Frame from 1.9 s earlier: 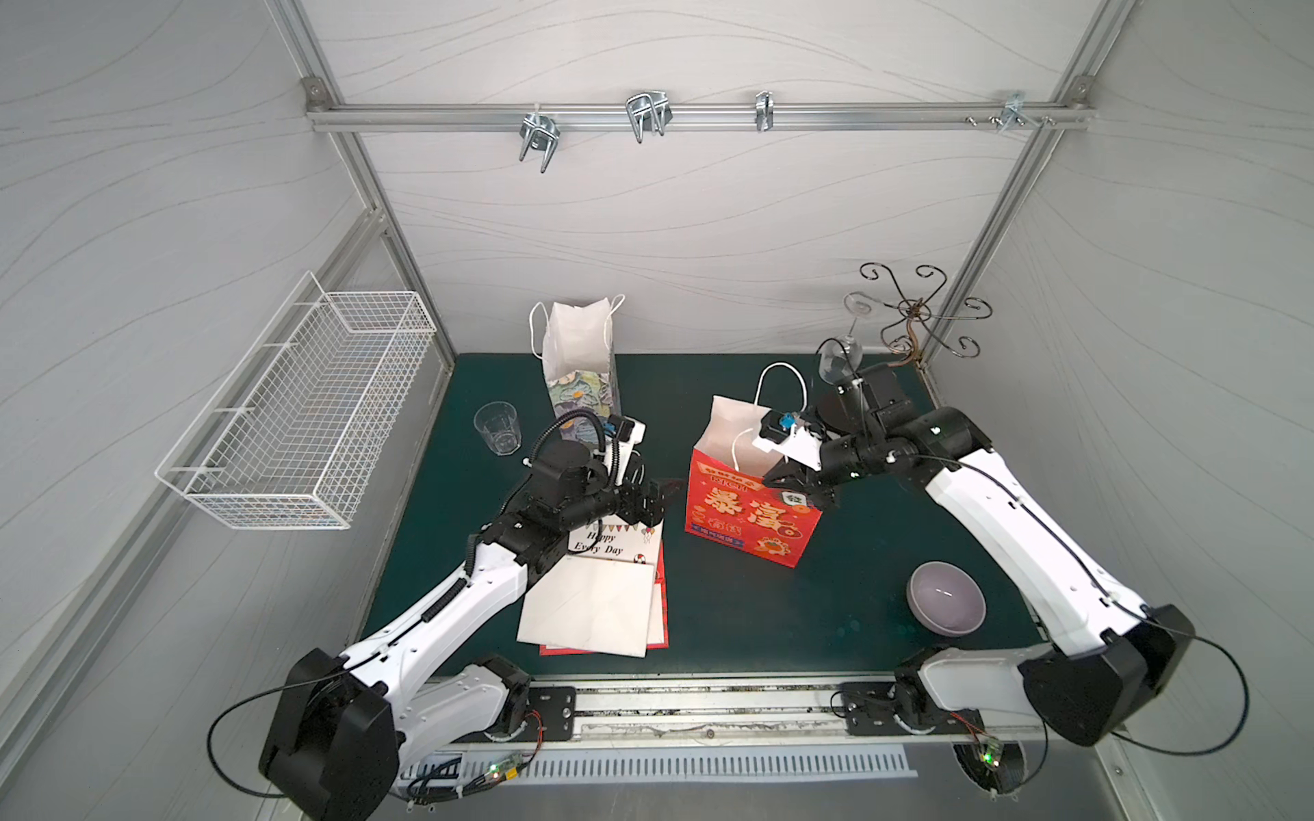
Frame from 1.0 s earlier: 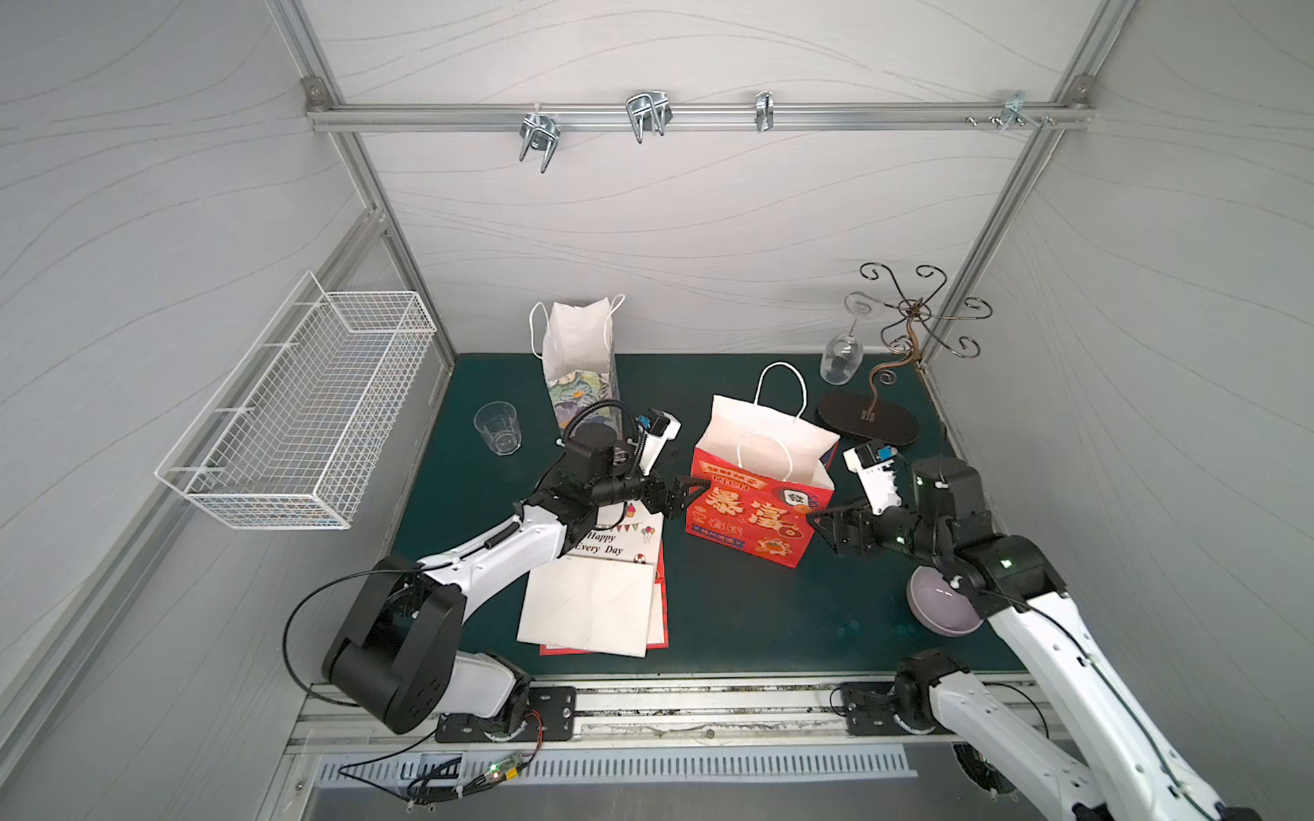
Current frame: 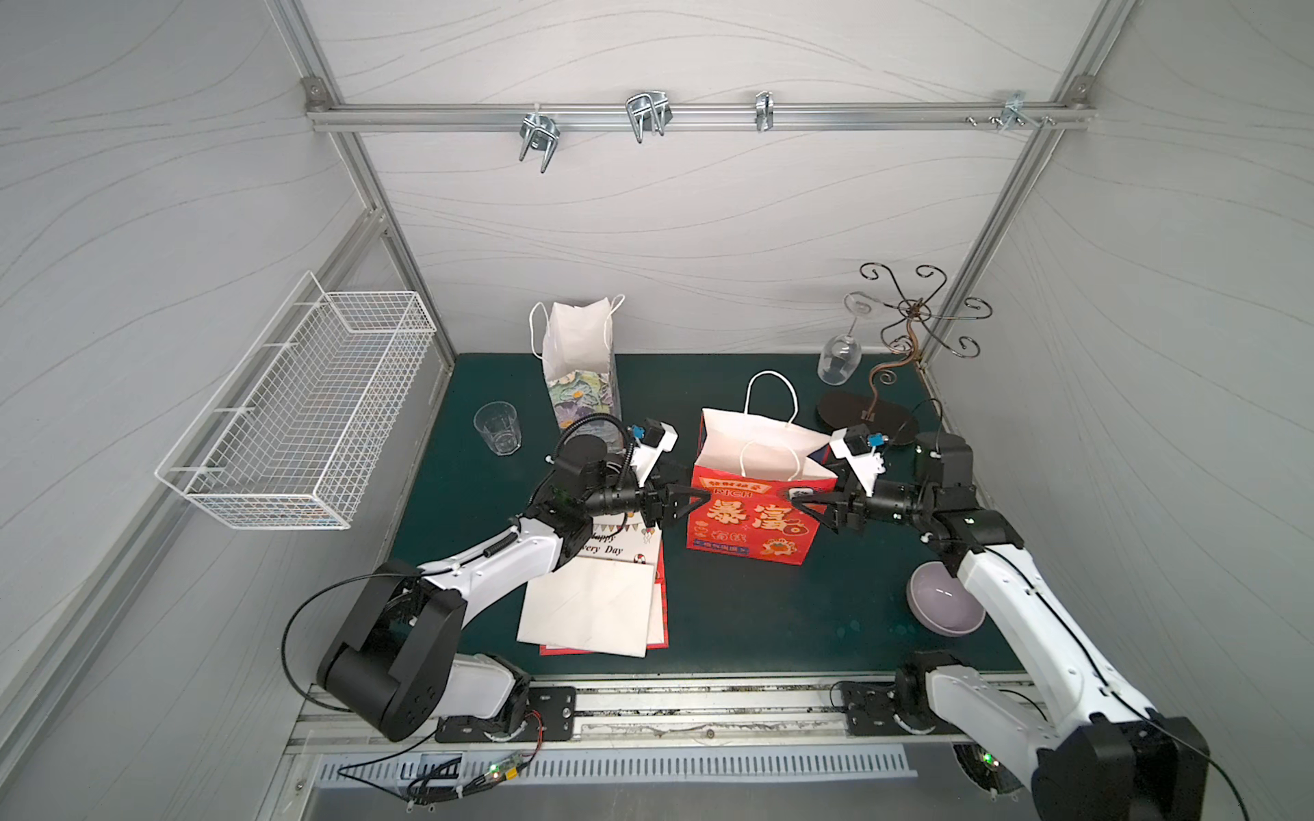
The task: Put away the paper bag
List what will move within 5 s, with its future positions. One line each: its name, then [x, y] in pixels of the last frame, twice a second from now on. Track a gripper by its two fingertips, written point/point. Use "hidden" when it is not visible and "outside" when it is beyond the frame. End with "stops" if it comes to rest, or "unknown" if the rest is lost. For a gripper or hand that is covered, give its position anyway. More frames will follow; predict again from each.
red paper bag with gold characters: [758, 486] [751, 488] [753, 499] [748, 504] [748, 507] [749, 508] [749, 509] [745, 509] [744, 511] [745, 517] [746, 524]
robot's left gripper: [696, 472]/[710, 497] [689, 483]/[709, 510] [711, 494]/[723, 516] [713, 475]/[722, 493] [716, 479]/[719, 486] [715, 483]/[718, 489] [711, 474]/[713, 478] [708, 471]/[712, 475] [691, 458]/[706, 472] [668, 447]/[695, 488] [675, 442]/[697, 486]
robot's right gripper: [793, 500]/[804, 474] [794, 510]/[803, 482] [791, 512]/[798, 486] [790, 517]/[796, 491] [806, 514]/[820, 479] [805, 497]/[825, 455] [793, 503]/[800, 465] [786, 493]/[790, 472] [788, 481]/[788, 480] [799, 482]/[799, 481] [803, 490]/[803, 488]

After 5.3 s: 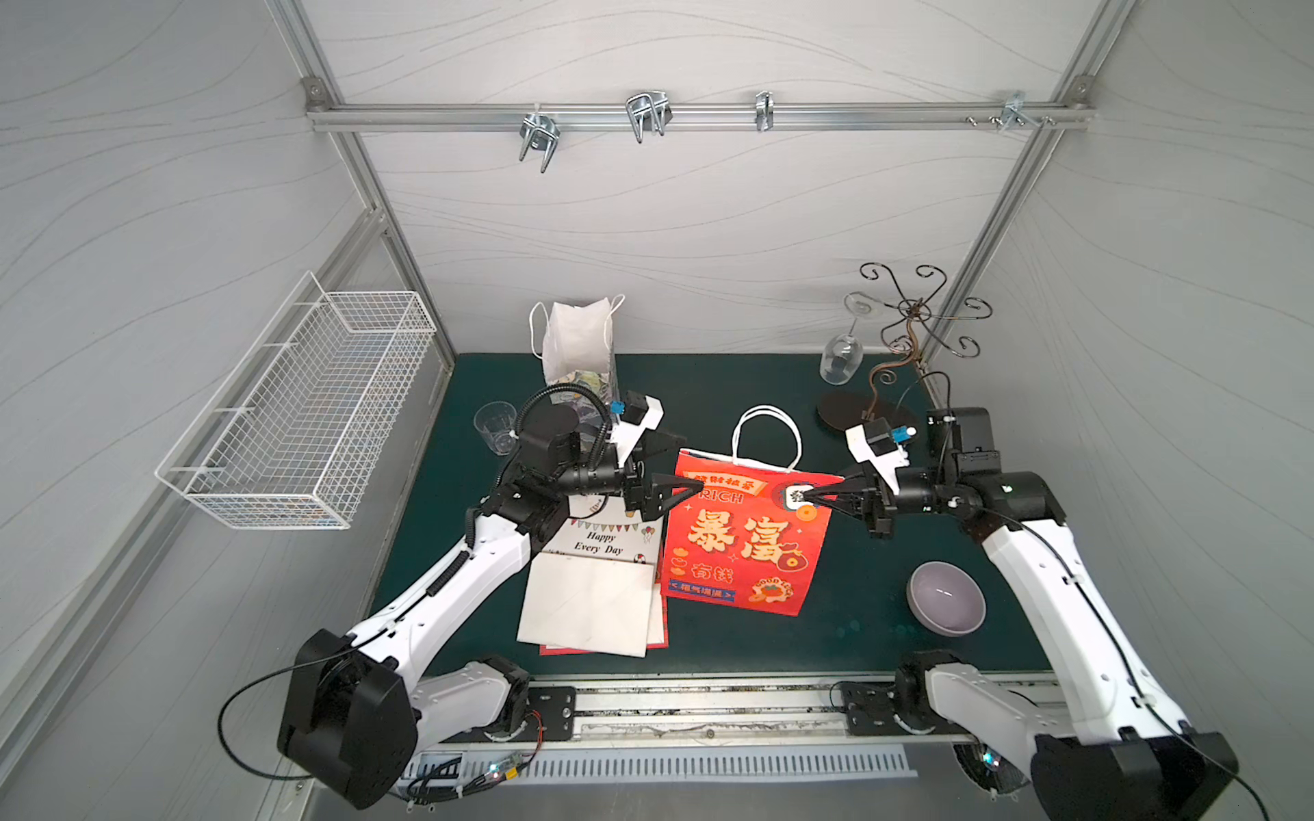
red paper bag with gold characters: [747, 532] [746, 513] [742, 483] [736, 461] [754, 467] [776, 476] [778, 443] [764, 431] [765, 478] [764, 518] [756, 528]
robot's left gripper: [686, 441]/[701, 485] [702, 465]/[702, 465] [717, 443]/[717, 443] [718, 432]/[718, 432] [756, 439]/[756, 439] [780, 448]/[780, 448] [783, 450]/[783, 450] [774, 436]/[810, 477] [663, 406]/[711, 447] [691, 419]/[708, 466] [728, 444]/[723, 479]
robot's right gripper: [804, 495]/[804, 494] [801, 490]/[801, 489] [807, 479]/[831, 441] [824, 452]/[860, 437] [788, 406]/[831, 417] [776, 415]/[818, 433] [793, 426]/[807, 432] [804, 427]/[805, 427] [809, 453]/[810, 452] [810, 495]/[810, 493] [802, 498]/[803, 496]

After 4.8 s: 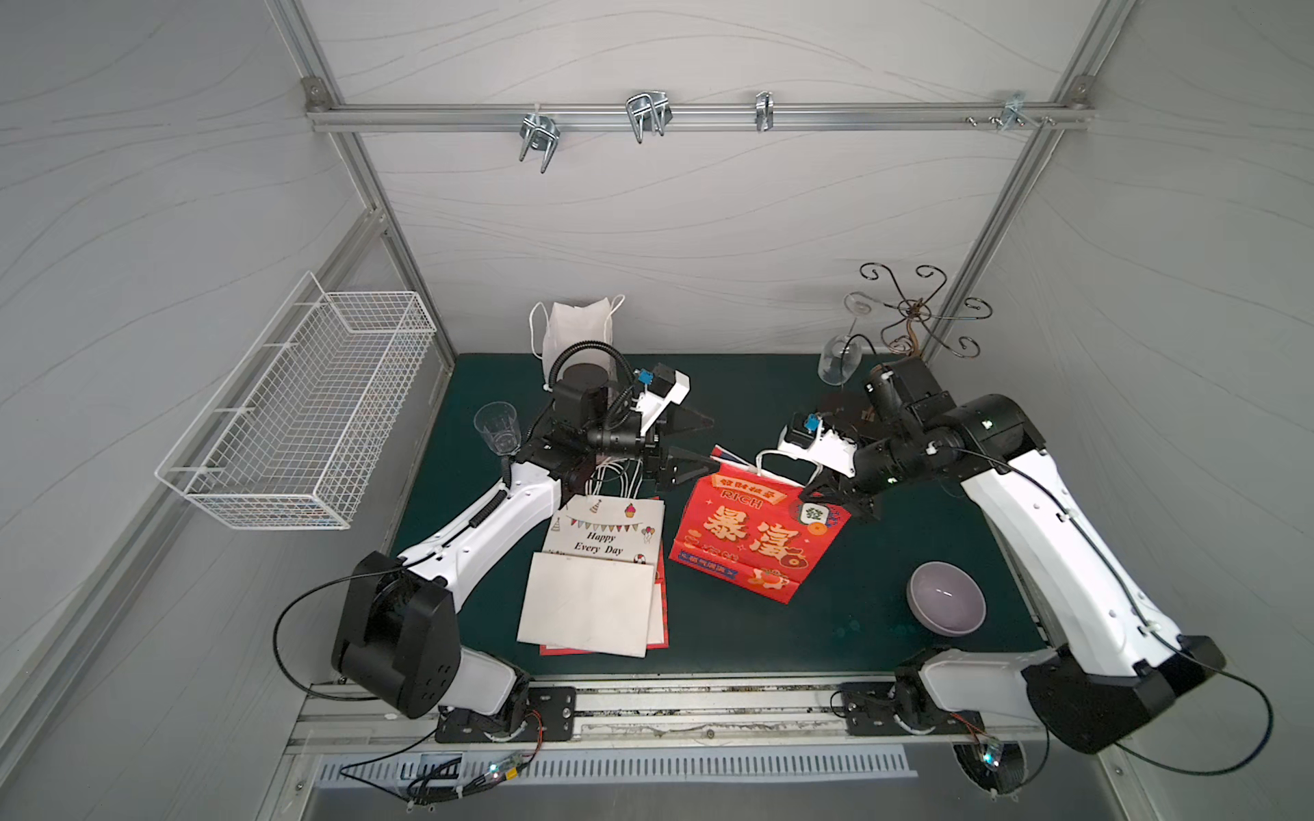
red paper bag with gold characters: [758, 525] [754, 531] [752, 524] [757, 504] [764, 494] [763, 483] stops
robot's left gripper: [715, 424]/[719, 468] [728, 466]/[726, 475] [725, 460]/[725, 460] [721, 441]/[721, 441] [720, 428]/[720, 428] [714, 430]/[715, 441] [711, 432]/[713, 449] [711, 456]/[712, 469] [709, 478]/[709, 480] [706, 493]/[706, 496] [704, 493]/[705, 515]
robot's right gripper: [803, 497]/[803, 495] [800, 498]/[801, 497] [810, 509]/[832, 459] [813, 490]/[833, 454] [810, 458]/[810, 457] [812, 443]/[812, 442] [811, 437]/[811, 436] [808, 436]/[808, 435] stops

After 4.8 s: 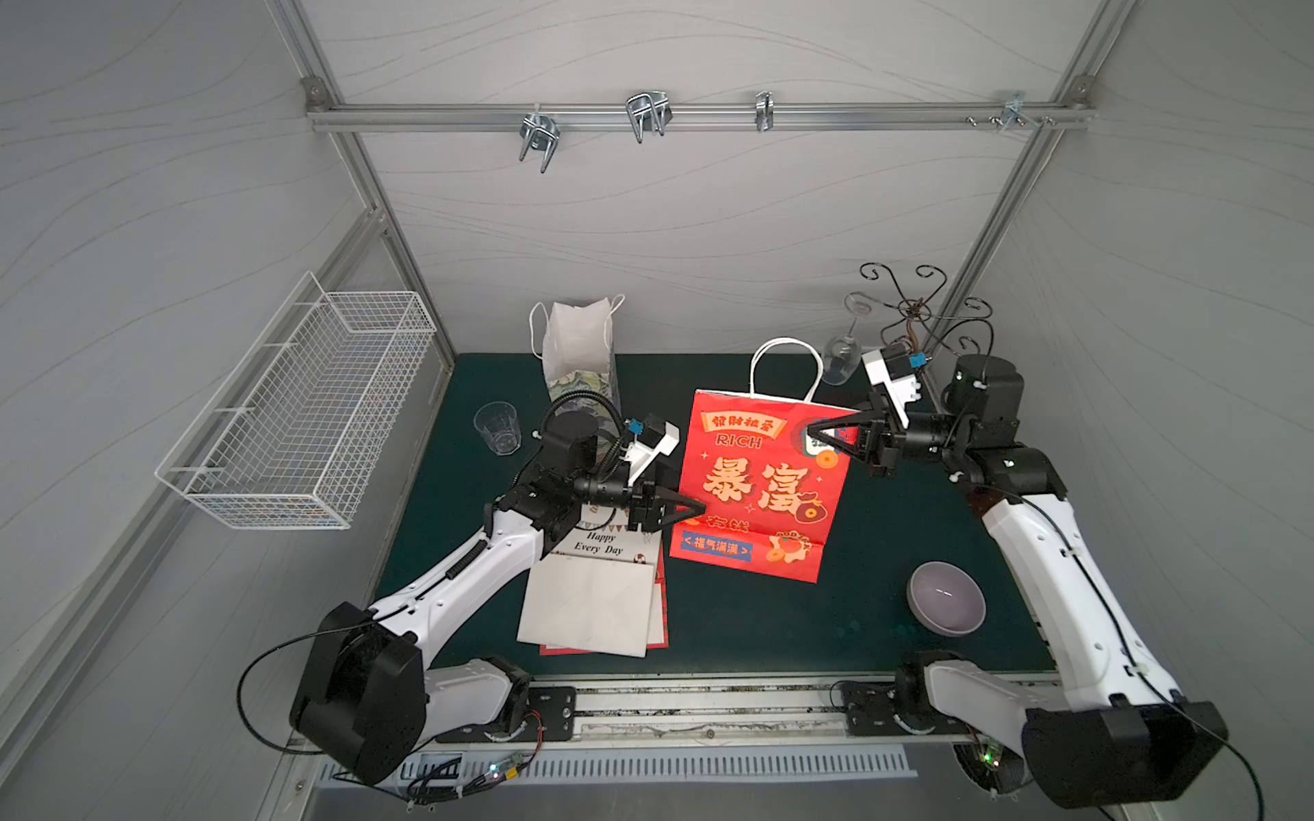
red paper bag with gold characters: [762, 484] [762, 480] [758, 486] [763, 478] [765, 469] [764, 460] [764, 456] [764, 446] [760, 438] [759, 433] [758, 427]
robot's left gripper: [704, 487]/[705, 510] [704, 507]/[704, 507] [713, 478]/[713, 480] [714, 472]/[714, 472] [713, 464]/[713, 464] [711, 462]/[711, 462] [709, 457]/[709, 457] [708, 449]/[708, 449] [706, 445]/[706, 445] stops
robot's right gripper: [810, 427]/[810, 426] [810, 427]/[810, 426] [806, 438]/[806, 437] [812, 459]/[809, 440] [813, 472]/[808, 448] [810, 481]/[807, 463] [807, 482]/[806, 481] [807, 494]/[806, 483] [814, 490]/[811, 461] [831, 502]/[867, 459] [808, 520]/[824, 474]

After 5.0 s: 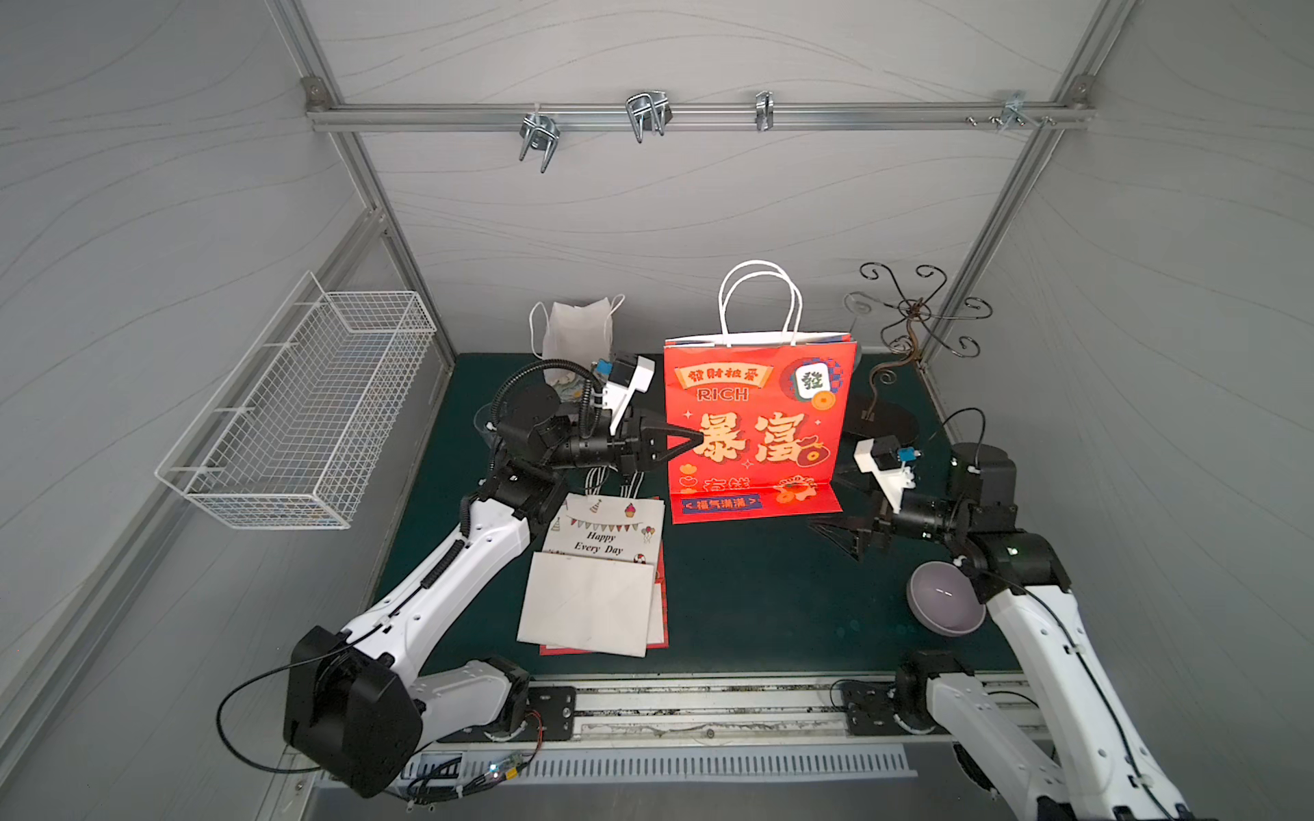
red paper bag with gold characters: [758, 427] [766, 419] [766, 416] [780, 402] [784, 387] [770, 400] [768, 413] [770, 423] [770, 427] [771, 438] [769, 451]
robot's left gripper: [701, 436]/[701, 436] [711, 438]/[711, 438] [711, 426]/[711, 426] [658, 371]/[680, 400] [685, 444]/[702, 479] [706, 440]/[708, 465] [710, 455]/[710, 455] [712, 461]/[712, 461] [711, 465]/[711, 466] [711, 470]/[711, 470] [710, 478]/[710, 478]
robot's right gripper: [808, 520]/[824, 474] [802, 501]/[802, 472] [803, 480]/[803, 479] [809, 474]/[809, 472] [816, 455]/[816, 453] [804, 472]/[804, 470] [804, 488]/[801, 461] [804, 468]/[804, 466] [807, 454]/[808, 447] [812, 438]/[813, 427] [815, 431]/[818, 411]

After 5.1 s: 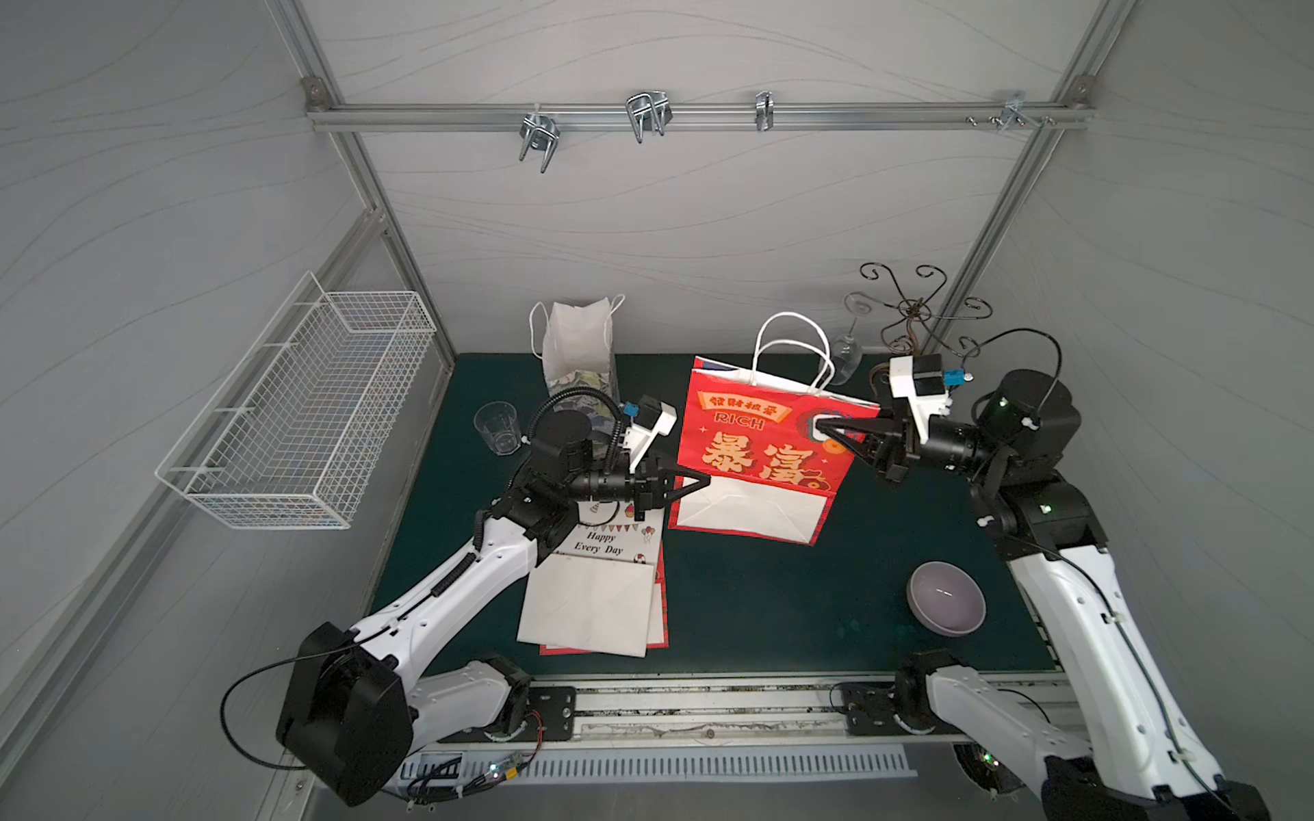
red paper bag with gold characters: [768, 454] [764, 458] [764, 442] [764, 427] [763, 423] [762, 427] [760, 431] [760, 436] [760, 445] [739, 474] [713, 507]
robot's left gripper: [710, 480]/[710, 480] [709, 483]/[709, 483] [703, 474]/[703, 474] [706, 472]/[706, 472] [710, 464]/[710, 464] [708, 447]/[711, 464] [706, 435]/[709, 449] [700, 422]/[700, 422] [694, 402]/[694, 402] [685, 381]/[685, 381] [632, 349]/[664, 378]
robot's right gripper: [818, 422]/[819, 415] [822, 415]/[822, 413] [823, 474]/[853, 419] [802, 502]/[820, 457] [802, 484]/[802, 467] [799, 480]/[799, 478] [799, 487]/[799, 486] [798, 494]/[798, 492] [799, 500]/[799, 499] stops

